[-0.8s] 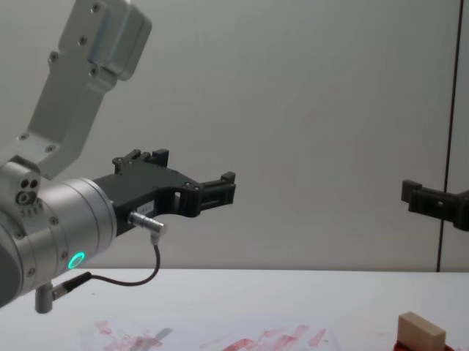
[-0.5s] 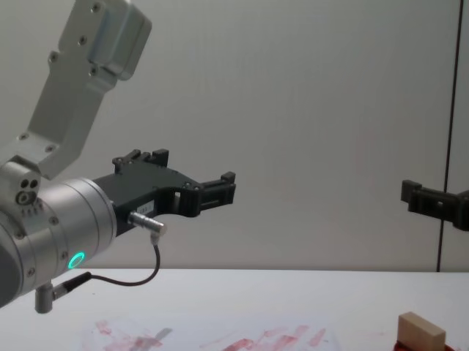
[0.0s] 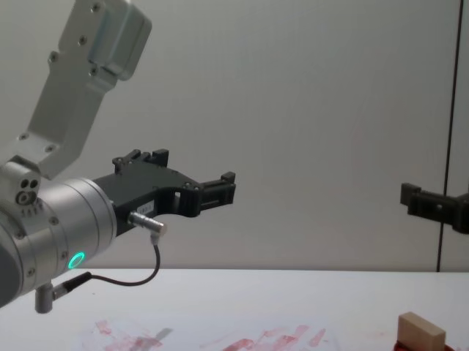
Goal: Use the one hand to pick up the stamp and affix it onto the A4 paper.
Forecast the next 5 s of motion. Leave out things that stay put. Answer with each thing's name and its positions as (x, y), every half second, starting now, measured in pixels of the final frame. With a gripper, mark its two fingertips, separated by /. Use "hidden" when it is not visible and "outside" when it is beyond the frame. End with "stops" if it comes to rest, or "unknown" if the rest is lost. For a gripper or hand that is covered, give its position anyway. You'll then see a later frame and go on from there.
wooden block stamp: (421, 334) (421, 334) (421, 334) (421, 334) (421, 334) (421, 333) (407, 307) (363, 305) (328, 311) (317, 332) (315, 344)
right gripper: (407, 193)/(468, 184) (402, 242)/(464, 229) (399, 276)/(456, 261) (396, 310)/(448, 294) (396, 339)/(439, 322) (410, 336)/(428, 328) (397, 306)/(415, 300) (354, 305)/(372, 298) (319, 311)/(337, 303) (307, 332)/(326, 324) (306, 344)/(325, 336)

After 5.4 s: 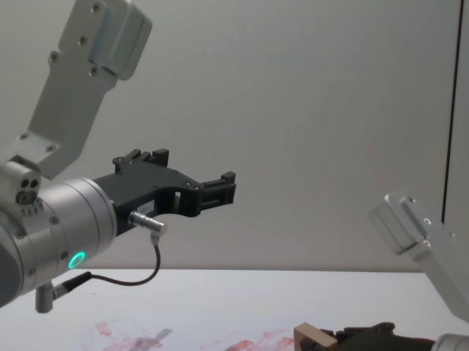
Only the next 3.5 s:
wooden block stamp: (315, 346) (319, 347) (339, 282) (379, 272) (406, 301) (419, 325) (422, 334) (422, 335)
right gripper: (306, 347)/(325, 338) (309, 347)/(328, 339) (330, 280)/(349, 273) (371, 271)/(389, 264) (397, 300)/(416, 294) (409, 326)/(428, 319) (408, 340)/(437, 328) (393, 309)/(442, 290)

